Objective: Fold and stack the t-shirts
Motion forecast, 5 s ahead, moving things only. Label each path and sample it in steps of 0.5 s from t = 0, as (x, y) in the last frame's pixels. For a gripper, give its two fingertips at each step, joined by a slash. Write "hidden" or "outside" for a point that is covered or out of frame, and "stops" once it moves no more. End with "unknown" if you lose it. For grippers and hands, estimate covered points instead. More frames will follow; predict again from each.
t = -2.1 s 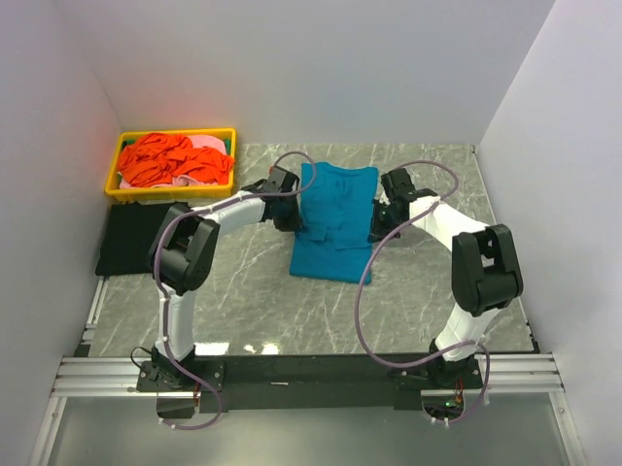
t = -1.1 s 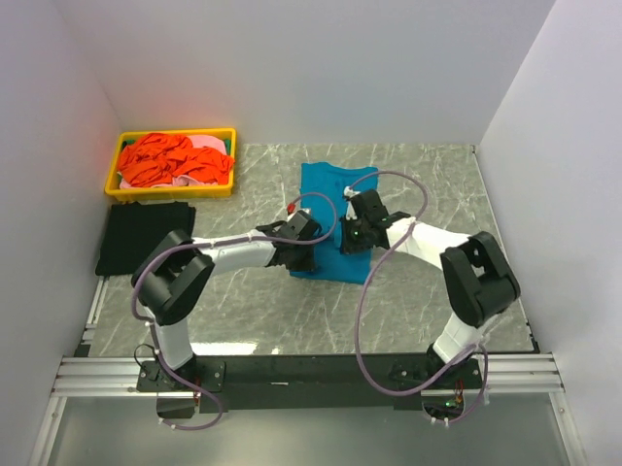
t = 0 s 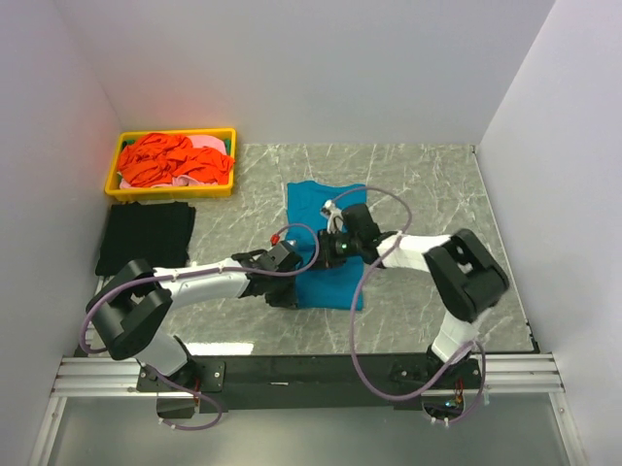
teal t-shirt: (326, 246) (325, 244) (325, 243) (325, 242) (325, 242) (325, 242) (325, 242) (325, 242) (323, 254) (320, 285) (319, 277)
robot's left gripper: (294, 306)/(296, 306) (293, 308)/(296, 308) (286, 286)/(296, 285) (267, 284)/(286, 279) (260, 290)/(284, 283) (263, 293)/(286, 288) (272, 289)/(287, 286) (274, 290)/(287, 287) (283, 305)/(283, 305) (277, 339)/(277, 339) (275, 278)/(275, 278)
robot's right gripper: (307, 267)/(308, 267) (316, 218)/(317, 218) (318, 209)/(319, 209) (327, 204)/(330, 207) (346, 233)/(357, 237) (346, 292)/(360, 296) (344, 299)/(356, 302) (345, 301)/(355, 303) (349, 312)/(349, 312) (369, 346)/(369, 346) (364, 277)/(364, 277)

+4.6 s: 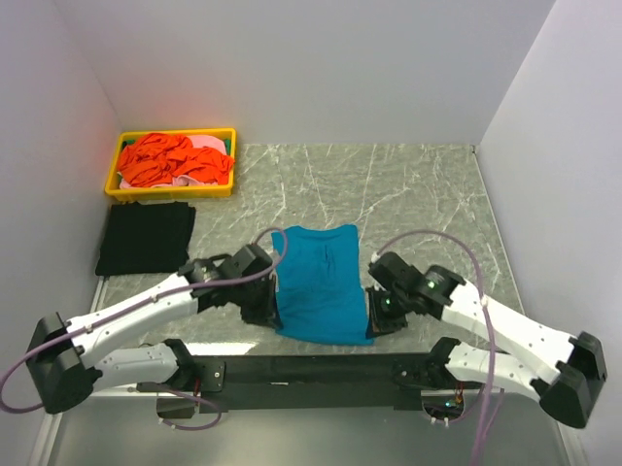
teal t-shirt: (320, 286) (319, 274) (317, 261) (317, 255) (317, 253) (318, 252) (310, 246) (303, 242) stops
robot's left gripper: (281, 326)/(281, 326) (275, 272)/(275, 272) (277, 244)/(277, 244) (271, 240)/(274, 239) (253, 226)/(279, 216) (284, 241)/(291, 238) (276, 220)/(291, 213) (279, 228)/(288, 224) (270, 264)/(271, 263) (241, 254)/(253, 246) (194, 237)/(224, 221)
robot's right gripper: (368, 335)/(368, 335) (362, 265)/(362, 265) (355, 233)/(355, 233) (348, 227)/(348, 227) (351, 209)/(358, 209) (320, 229)/(325, 229) (331, 218)/(334, 221) (312, 226)/(315, 228) (319, 265)/(321, 267) (282, 244)/(284, 246) (283, 257)/(286, 260)

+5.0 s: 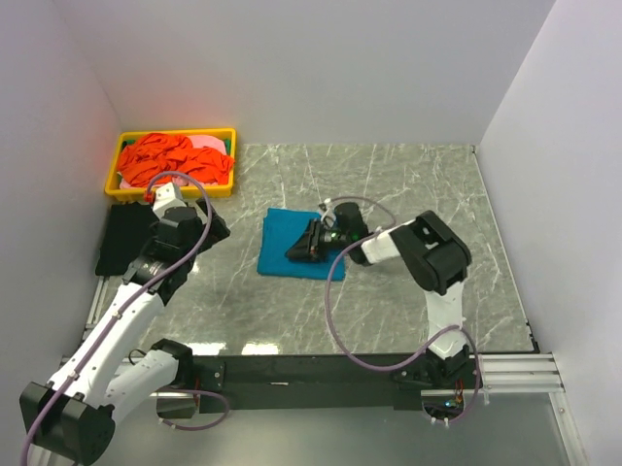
teal t-shirt: (302, 244) (302, 244) (302, 244) (303, 244) (304, 245) (305, 245) (306, 246) (307, 247) (306, 248) (302, 247) (283, 245)
robot's left gripper: (192, 237)/(223, 221) (183, 237)/(216, 223) (184, 238)/(216, 224) (178, 240)/(210, 224) (172, 246)/(200, 227) (176, 246)/(204, 227) (199, 250)/(223, 232) (235, 261)/(255, 240) (259, 262)/(277, 241) (271, 256)/(276, 250) (263, 243)/(263, 243)
robot's right gripper: (286, 254)/(288, 257) (324, 209)/(326, 212) (323, 213)/(327, 216) (255, 260)/(269, 251) (254, 275)/(266, 264) (265, 267)/(265, 267) (275, 274)/(275, 274) (276, 271)/(276, 271) (278, 267)/(278, 267) (278, 267)/(278, 267) (273, 274)/(290, 265)

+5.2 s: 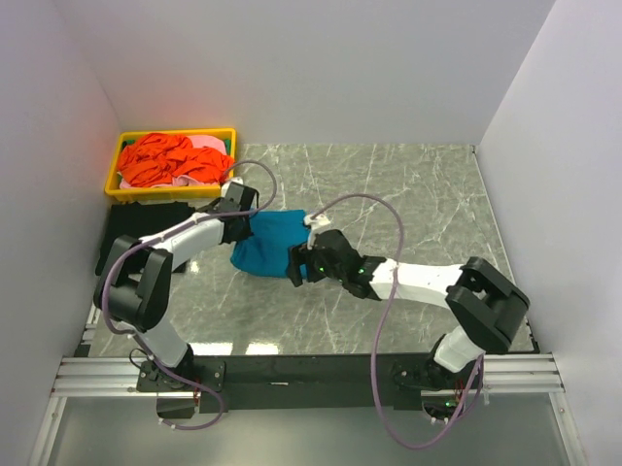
teal t-shirt: (274, 244) (220, 239) (176, 236) (155, 232) (147, 232) (143, 236) stops
robot's left gripper: (239, 234)/(239, 234) (180, 223)/(180, 223) (141, 216)/(141, 216) (113, 210)/(113, 210) (112, 215)/(112, 215) (93, 224)/(117, 220) (104, 203)/(136, 186) (141, 197)/(179, 183) (105, 247)/(140, 228) (87, 264)/(120, 243) (87, 264)/(120, 242)
robot's right gripper: (287, 271)/(308, 261) (309, 255)/(334, 253) (315, 252)/(338, 253) (315, 251)/(336, 252) (315, 252)/(336, 252) (314, 253)/(335, 253) (325, 245)/(347, 246) (371, 211)/(398, 219) (420, 229)/(448, 238) (421, 236)/(450, 243) (419, 238)/(449, 243)

